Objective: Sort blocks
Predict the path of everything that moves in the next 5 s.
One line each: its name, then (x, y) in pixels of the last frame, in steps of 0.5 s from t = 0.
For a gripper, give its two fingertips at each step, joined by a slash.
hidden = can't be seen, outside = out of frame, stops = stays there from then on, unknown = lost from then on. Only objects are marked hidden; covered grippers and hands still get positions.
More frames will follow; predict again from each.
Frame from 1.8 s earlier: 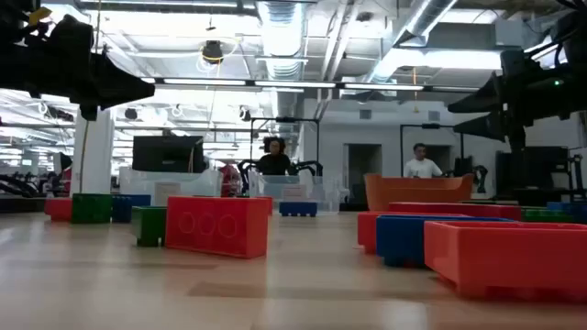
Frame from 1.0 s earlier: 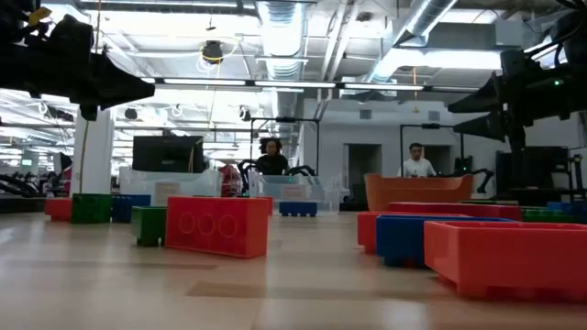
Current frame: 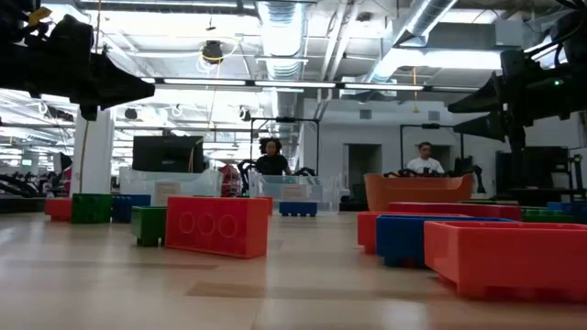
robot's left gripper: (152, 100)/(153, 97) (152, 100)/(153, 96) (152, 99)/(153, 95) (153, 80)/(152, 75) (146, 49)/(145, 45) (158, 74)/(157, 72) (175, 93)/(176, 92) (171, 104)/(171, 103) (169, 107)/(169, 107) (167, 110)/(167, 109) (162, 116)/(162, 115)
robot's right gripper: (448, 111)/(454, 129) (448, 111)/(454, 129) (448, 108)/(453, 127) (451, 100)/(450, 123) (436, 133)/(440, 143) (439, 174)/(432, 171) (457, 204)/(439, 197) (468, 207)/(445, 202) (465, 203)/(444, 199) (470, 212)/(453, 207) (462, 214)/(451, 211)

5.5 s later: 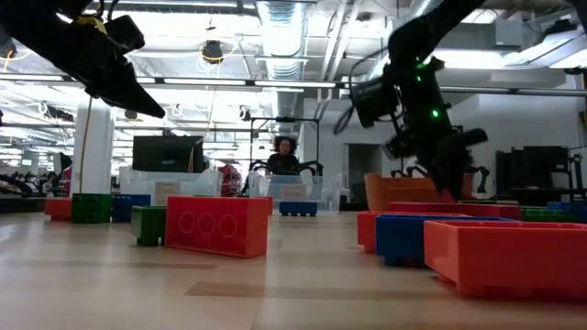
red block: (449, 199) (408, 155) hidden hidden hidden hidden hidden hidden hidden hidden hidden
robot's left gripper: (164, 114)/(164, 113) (163, 115)/(163, 113) (162, 116)/(162, 115) (162, 116)/(161, 114) (172, 113)/(172, 112) (186, 89)/(187, 88) (189, 81)/(190, 80) (186, 85)/(186, 84) (184, 87)/(184, 86) stops
robot's right gripper: (458, 192)/(450, 191) (395, 151)/(395, 149) (405, 196)/(406, 192) (389, 142)/(388, 140) (392, 142)/(378, 147) (387, 162)/(391, 171) (393, 180)/(410, 178) (387, 175)/(415, 175) (391, 207)/(419, 204) (406, 237)/(425, 226) (422, 226)/(426, 221)

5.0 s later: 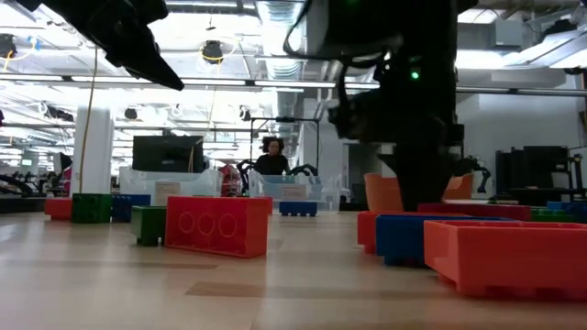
green block: (478, 209) (477, 209) (476, 208) (476, 208) (476, 208) (476, 208) (476, 208) (476, 208) (476, 208) (476, 208) (454, 204)
robot's left gripper: (183, 87)/(182, 86) (184, 88)/(183, 87) (212, 96)/(212, 96) (213, 110)/(213, 111) (210, 116)/(209, 117) (211, 114)/(211, 115) (205, 121)/(205, 121) (202, 125)/(202, 125) (202, 125)/(202, 125) (198, 128)/(198, 128) (199, 128)/(198, 128)
robot's right gripper: (422, 226)/(426, 221) (378, 145)/(383, 142) (393, 178)/(400, 176) (395, 181)/(407, 177) (391, 157)/(398, 156) (466, 192)/(459, 190) (478, 192)/(449, 187) (484, 206)/(452, 198) (492, 215)/(459, 206) (503, 228)/(473, 219) (463, 224)/(448, 219)

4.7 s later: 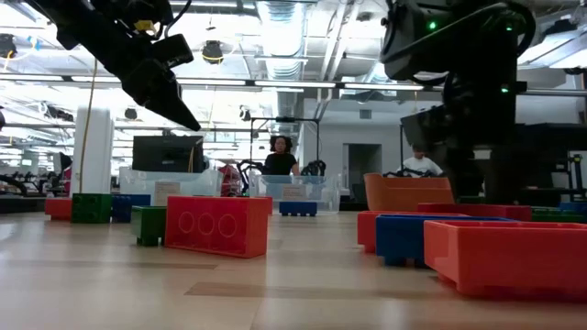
green block: (476, 208) (439, 202) (333, 170) (295, 162) (290, 179) hidden hidden hidden hidden hidden hidden
blue block: (298, 209) (298, 209) (298, 209) (298, 209) (298, 209) (298, 209) (298, 209) (297, 205) (293, 185) (284, 160) (257, 115)
robot's left gripper: (198, 128)/(198, 128) (197, 129)/(197, 129) (195, 131)/(195, 131) (203, 123)/(203, 123) (203, 128)/(203, 127) (198, 132)/(198, 132) (190, 138)/(189, 138) (191, 145)/(190, 145) (190, 146)/(189, 146) (196, 138)/(192, 140) (224, 83)/(208, 99)
robot's right gripper: (494, 228)/(468, 219) (446, 216)/(433, 212) (327, 173)/(330, 172) (298, 155)/(303, 154) (282, 175)/(291, 175) (278, 144)/(282, 145) (270, 179)/(275, 177) (297, 204)/(302, 199) (307, 215)/(310, 211) (286, 153)/(287, 156) (265, 104)/(265, 115)

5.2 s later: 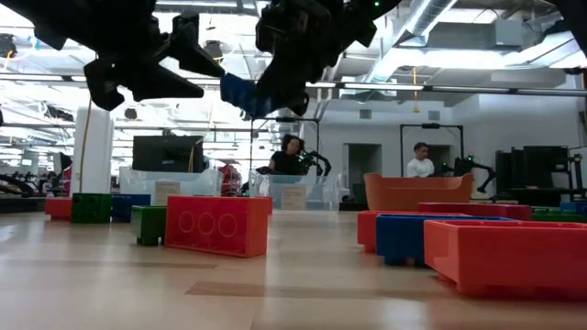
blue block: (247, 96) (241, 87) (236, 89) (210, 116) (186, 150) (169, 177) (170, 184) stops
robot's left gripper: (223, 74)/(204, 94) (242, 79)/(225, 102) (239, 81)/(233, 89) (210, 112)/(208, 116) (180, 139)/(184, 142) (163, 177)/(168, 180) (166, 156)/(174, 161) (175, 137)/(179, 137) (193, 159)/(198, 159) (207, 185)/(218, 188) (204, 197)/(212, 206)
robot's right gripper: (254, 93)/(255, 105) (250, 85)/(251, 98) (249, 82)/(251, 102) (275, 107)/(281, 127) (302, 125)/(307, 140) (297, 122)/(302, 136) (283, 121)/(288, 132) (241, 136)/(252, 142) (271, 159)/(283, 157) (291, 151)/(299, 148) (297, 171)/(304, 166)

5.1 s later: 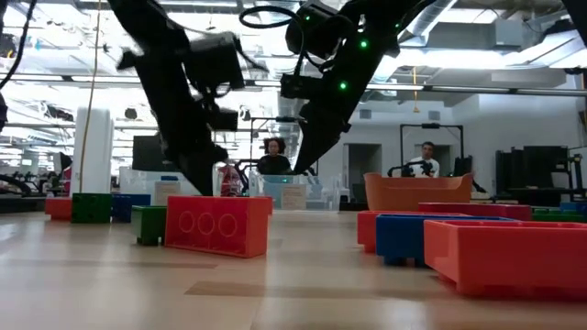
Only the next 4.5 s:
small red block: (262, 207) (262, 207) (307, 208) (316, 208) stops
robot's left gripper: (202, 186)/(210, 195) (194, 192)/(202, 199) (196, 195)/(202, 201) (217, 158)/(224, 163) (231, 174)/(233, 186) (220, 194)/(219, 207) (212, 158)/(207, 167) (201, 167)/(208, 168) (199, 188)/(208, 194) (204, 185)/(211, 189)
robot's right gripper: (298, 171)/(305, 165) (294, 164)/(302, 159) (301, 167)/(308, 162) (295, 137)/(303, 136) (292, 135)/(299, 134) (293, 135)/(300, 134) (293, 135)/(300, 135) (282, 141)/(293, 142) (275, 138)/(286, 140) (270, 132)/(282, 136)

